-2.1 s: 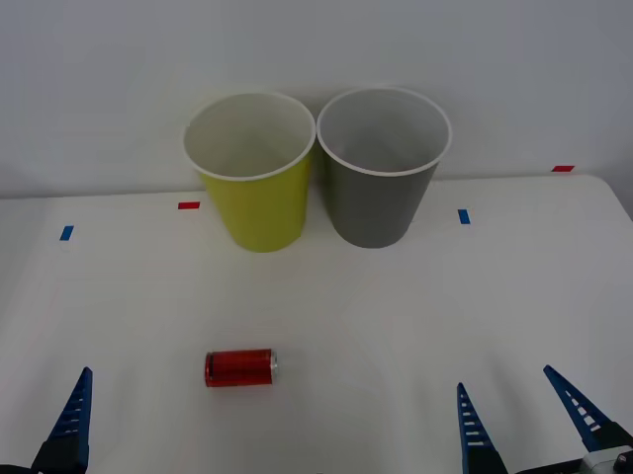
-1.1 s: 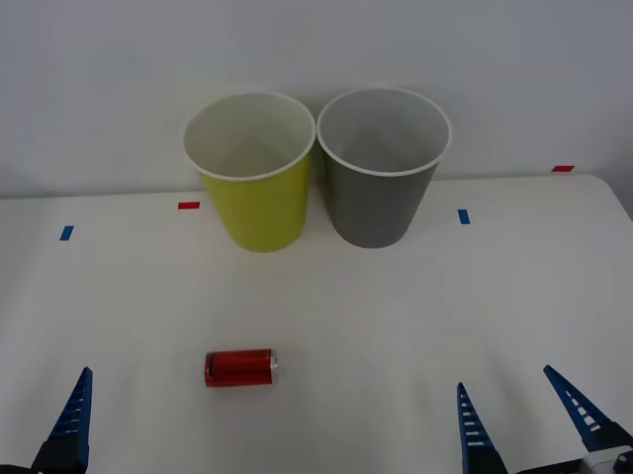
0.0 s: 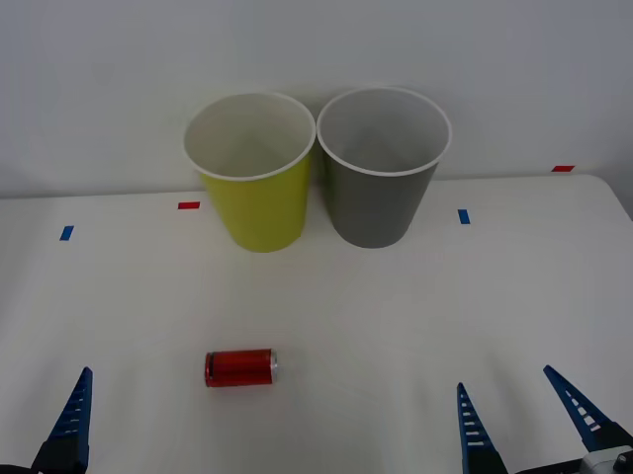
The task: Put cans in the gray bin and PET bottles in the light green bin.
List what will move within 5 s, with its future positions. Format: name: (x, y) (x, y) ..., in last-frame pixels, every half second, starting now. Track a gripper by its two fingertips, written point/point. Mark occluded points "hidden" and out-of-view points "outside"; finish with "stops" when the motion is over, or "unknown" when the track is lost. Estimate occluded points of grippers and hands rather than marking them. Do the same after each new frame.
robot's left gripper: (83, 374)/outside (83, 374)/outside (84, 379)/outside (96, 391)/(12, 381) (134, 397)/(65, 364) (158, 402)/(106, 349) (173, 402)/(135, 338) (192, 400)/(173, 327) (214, 396)/(210, 324) (229, 392)/(222, 321) (242, 393)/(237, 323)

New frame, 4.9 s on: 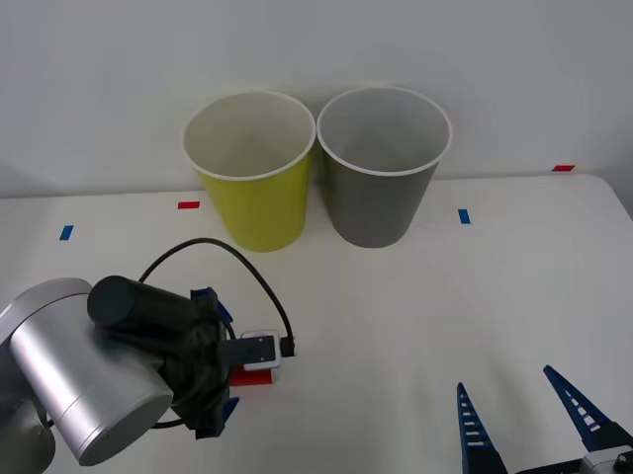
red can: (241, 367) (241, 367) (241, 367) (241, 367) (241, 367) (241, 367) (239, 370) (252, 362) (271, 338) (268, 314) (232, 275)
robot's left gripper: (235, 396)/(231, 324) (258, 385)/(255, 316) (257, 403)/(258, 333) (256, 409)/(258, 342) (249, 409)/(253, 343) (250, 397)/(255, 343) (254, 376)/(255, 370) (261, 367)/(261, 365) (286, 336)/(286, 334) (279, 311)/(278, 309) (255, 265)/(254, 263)

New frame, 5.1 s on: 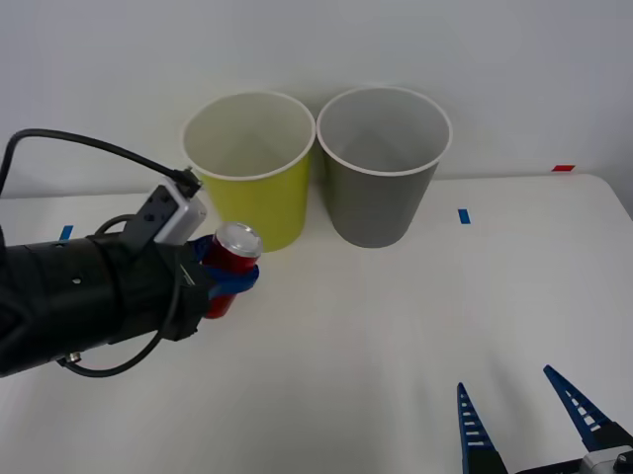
red can: (226, 270) (169, 208) (154, 121) (210, 65) (276, 14) (338, 0) (375, 9) (393, 26) (411, 42) hidden hidden
robot's left gripper: (247, 257)/(245, 255) (195, 190)/(193, 188) (185, 98)/(183, 96) outside outside outside outside (425, 22)/(423, 21) (429, 33)/(427, 32) (425, 43)/(423, 42) (436, 48)/(404, 35)

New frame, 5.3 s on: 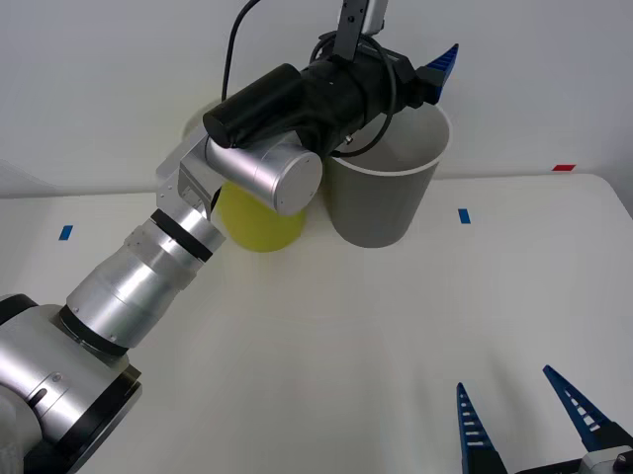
robot's left gripper: (451, 51)/(386, 28) (458, 39)/(390, 15) (436, 4)/outside (349, 11)/outside (219, 68)/(133, 37) (139, 134)/(49, 114) (101, 195)/(11, 187) (102, 261)/(18, 260) (118, 346)/(31, 337) (110, 412)/(21, 405) (111, 447)/(21, 440)

